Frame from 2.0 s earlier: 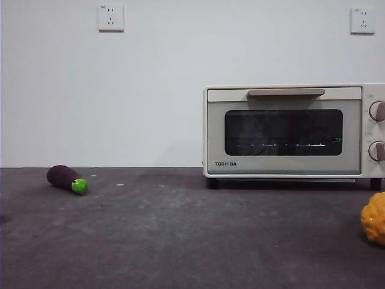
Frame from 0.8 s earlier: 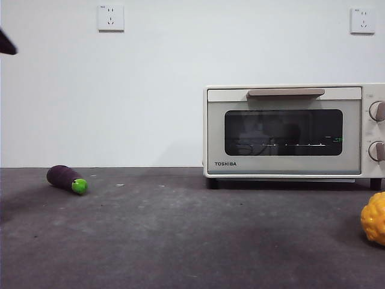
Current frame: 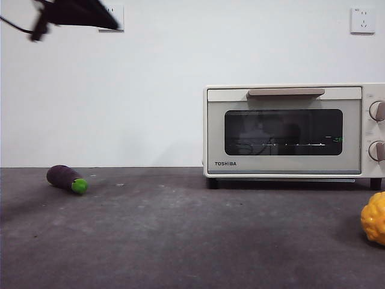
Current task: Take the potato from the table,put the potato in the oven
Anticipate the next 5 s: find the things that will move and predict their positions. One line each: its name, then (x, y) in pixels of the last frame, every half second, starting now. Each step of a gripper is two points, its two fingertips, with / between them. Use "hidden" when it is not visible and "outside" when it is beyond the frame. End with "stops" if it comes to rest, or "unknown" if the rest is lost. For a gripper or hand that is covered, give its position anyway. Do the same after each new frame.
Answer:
oven door with glass window: (284, 131) (284, 131) (284, 131) (284, 131) (284, 131) (284, 131) (284, 131) (286, 131) (290, 131) (294, 137) (297, 143)
left gripper: (117, 29)/(119, 26) (201, 40)/(203, 37) (247, 42)/(249, 39) (251, 62)/(253, 59) (262, 70)/(264, 67) (263, 79)/(266, 76) (265, 89)/(268, 87) (273, 92)/(276, 90) (290, 99)/(293, 96) (303, 114)/(307, 110) (306, 128)/(311, 124)

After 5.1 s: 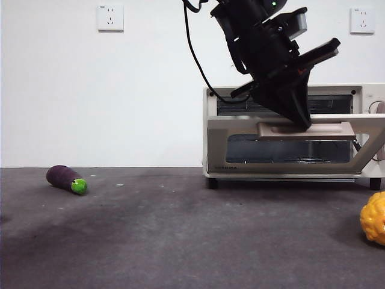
oven door with glass window: (297, 144) (299, 170) (300, 182) stops
left gripper: (306, 129)/(311, 125) (315, 134)/(318, 130) (328, 113)/(332, 109) (330, 79)/(334, 75) outside outside outside outside outside outside outside

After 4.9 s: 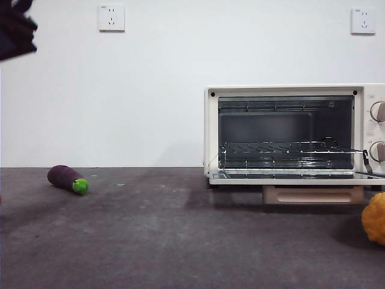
brown potato: hidden hidden hidden hidden (5, 136) hidden hidden hidden (324, 50) (291, 116) (279, 118)
right gripper: outside outside outside outside (0, 135)/(13, 138) outside outside outside (300, 64)/(352, 53) (271, 122)/(311, 120) (262, 124)/(297, 124)

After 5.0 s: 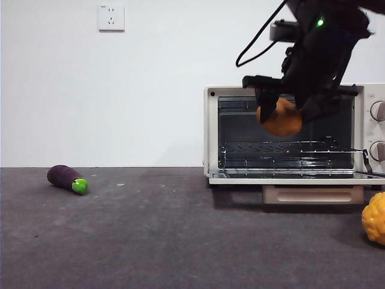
brown potato: (279, 117) (279, 129) (279, 134) stops
left gripper: outside outside outside outside outside outside outside (206, 24)/(209, 19) (202, 93)/(204, 89) (193, 179)/(195, 176) (205, 196)/(206, 193)
right gripper: (262, 124)/(297, 124) (262, 135)/(296, 134) (259, 134)/(307, 133) (271, 105)/(328, 105) outside outside outside outside outside outside outside

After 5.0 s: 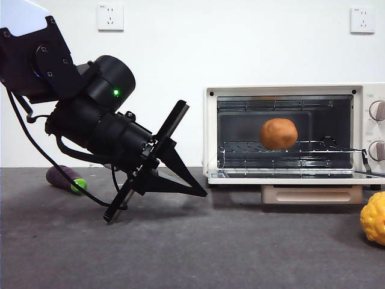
oven door with glass window: (300, 182) (300, 180) (300, 182) (300, 179) (298, 158) (295, 142) (291, 132) (285, 131) stops
brown potato: (279, 134) (279, 134) (279, 134) (279, 133) (276, 128) (274, 125) (272, 124) (268, 129) stops
left gripper: (205, 197)/(207, 193) (208, 187)/(210, 184) (202, 198)/(204, 194) (213, 191)/(215, 188) (225, 168)/(227, 165) (230, 143)/(232, 140) (226, 128)/(228, 125) (217, 110)/(219, 107) (220, 98)/(222, 96) outside outside

